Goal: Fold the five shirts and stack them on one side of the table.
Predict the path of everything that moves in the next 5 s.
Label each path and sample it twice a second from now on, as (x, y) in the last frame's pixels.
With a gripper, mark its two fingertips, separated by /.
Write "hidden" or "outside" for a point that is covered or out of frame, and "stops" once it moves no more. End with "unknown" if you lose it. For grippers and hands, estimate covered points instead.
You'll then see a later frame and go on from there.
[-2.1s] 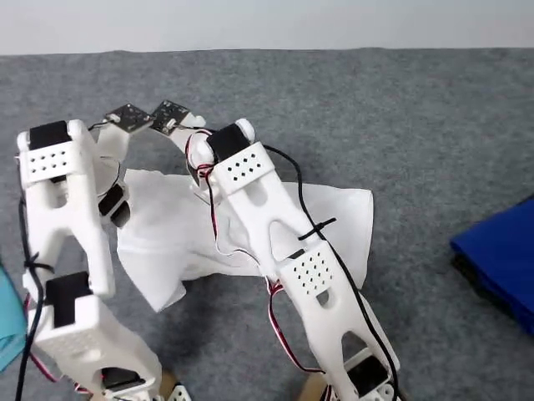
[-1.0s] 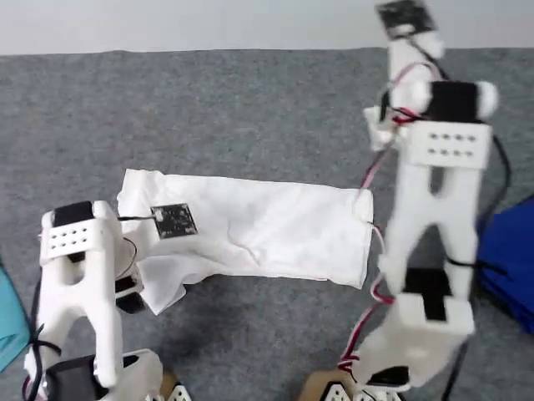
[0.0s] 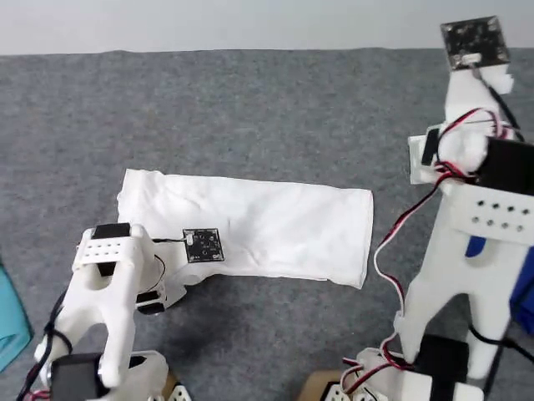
left gripper: (162, 297)/(156, 298) (154, 274)/(149, 275) (140, 228)/(135, 230) (141, 197)/(137, 200) (150, 189)/(143, 192) (155, 179)/(140, 187) (150, 176)/(132, 186) (156, 202)/(141, 209) (175, 216)/(165, 219) (196, 212)/(189, 211) (208, 225)/(201, 225)
right gripper: (436, 170)/(438, 185) (438, 172)/(440, 186) (434, 180)/(435, 194) (429, 193)/(431, 207) (428, 196)/(430, 211) (428, 196)/(430, 211) (426, 200)/(427, 214) (424, 202)/(426, 216) stops

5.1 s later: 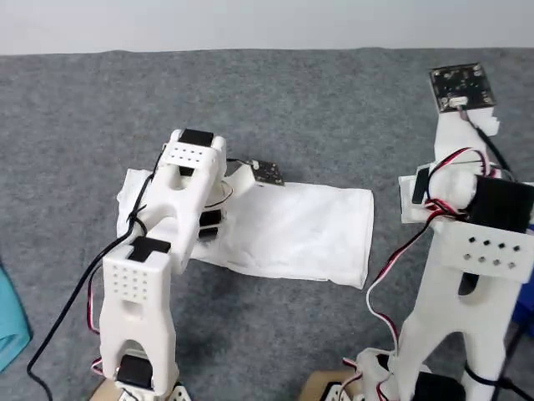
white shirt: (244, 225) (244, 225) (244, 225) (244, 225) (244, 225) (244, 225) (244, 225) (244, 225) (250, 222) (280, 223) (309, 227)
left gripper: (210, 227)/(204, 227) (181, 207)/(175, 209) (152, 187)/(146, 191) (106, 183)/(103, 188) (41, 218)/(42, 225) (6, 255)/(9, 261) stops
right gripper: (426, 206)/(427, 221) (425, 206)/(426, 221) (424, 206)/(424, 221) (416, 215)/(414, 231) (390, 223)/(388, 245) (362, 214)/(362, 243) (351, 216)/(353, 245) (354, 226)/(356, 241) (368, 226)/(368, 232) (400, 225)/(399, 231) (416, 228)/(414, 234)

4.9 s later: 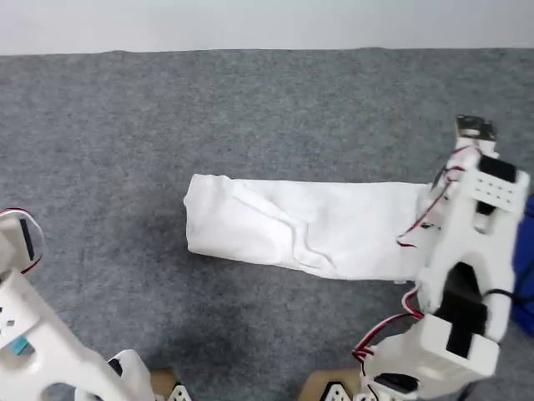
white shirt: (315, 227) (288, 224) (261, 221) (247, 221) (245, 220) (245, 220) (244, 220) (244, 221) stops
left gripper: (5, 256)/(8, 262) outside outside outside outside outside outside (13, 301)/(17, 307) (23, 307)/(27, 313) stops
right gripper: (432, 230)/(431, 236) (349, 220)/(349, 226) (265, 211)/(268, 216) (213, 201)/(217, 207) (203, 193)/(209, 200) (201, 184)/(209, 193) (245, 190)/(249, 195) (230, 223)/(234, 228) (197, 226)/(201, 231) (223, 252)/(227, 256) (209, 259)/(213, 263)

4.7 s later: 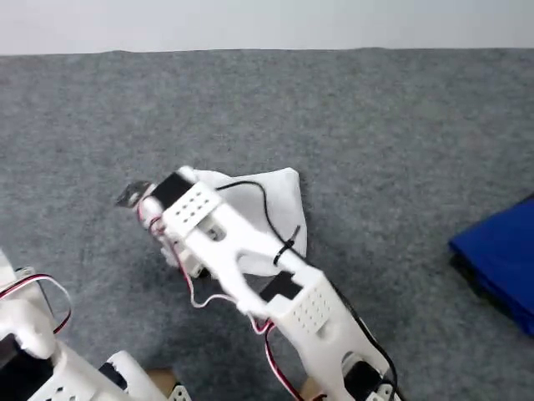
left gripper: (23, 307)/(27, 313) (23, 307)/(27, 313) (23, 307)/(27, 313) (23, 307)/(27, 313) (23, 307)/(27, 313) (23, 307)/(27, 313) (23, 307)/(27, 313) (23, 307)/(27, 313) (31, 312)/(34, 318) (40, 317)/(44, 323) (50, 323)/(53, 329)
right gripper: (204, 270)/(208, 274) (212, 252)/(216, 256) (201, 249)/(205, 253) (213, 235)/(217, 239) (274, 199)/(278, 204) (267, 188)/(270, 193) (239, 184)/(243, 188) (212, 180)/(216, 184) (210, 179)/(214, 184) (215, 180)/(219, 184) (220, 181)/(224, 185)

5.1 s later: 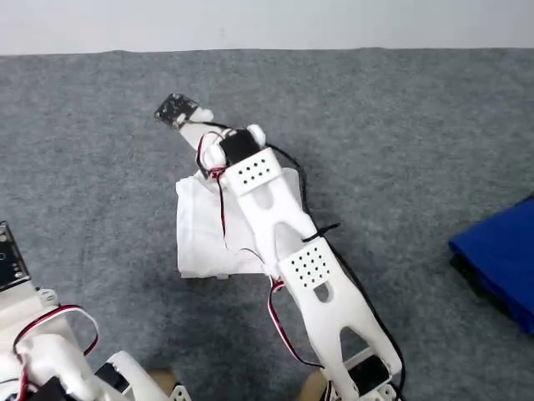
white shirt: (240, 224) (242, 224) (243, 224) (244, 225) (245, 225) (245, 225) (245, 225) (245, 225) (247, 224) (250, 222) (252, 220)
left gripper: (52, 324)/(55, 330) (55, 324)/(58, 329) (57, 323)/(61, 329) (60, 322)/(63, 328) (61, 322)/(64, 328) (61, 321)/(65, 327) (62, 320)/(66, 326) stops
right gripper: (221, 181)/(225, 185) (247, 168)/(251, 173) (272, 156)/(276, 160) (298, 143)/(301, 148) (297, 156)/(302, 164) (296, 170)/(302, 181) (294, 184)/(302, 199) (287, 201)/(295, 223) (287, 210)/(294, 231) (291, 214)/(295, 228) (295, 218)/(297, 225)

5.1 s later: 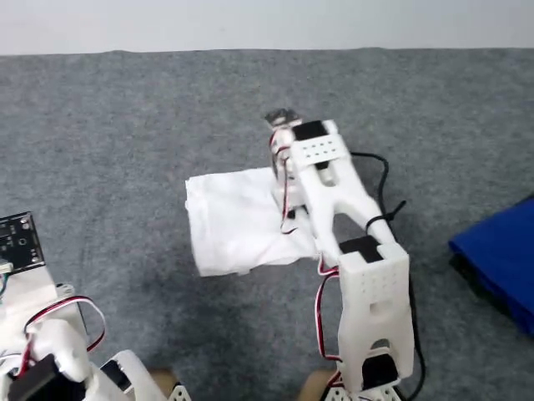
white shirt: (253, 220) (250, 206) (248, 192) (246, 185) stops
right gripper: (295, 219)/(297, 225) (285, 194)/(288, 197) (274, 169)/(279, 170) (270, 141)/(284, 149) (290, 128)/(296, 143) (300, 131)/(297, 148) (282, 159)/(275, 177) (263, 162)/(255, 182) (260, 167)/(251, 185) (259, 171)/(251, 189) (259, 172)/(251, 190)

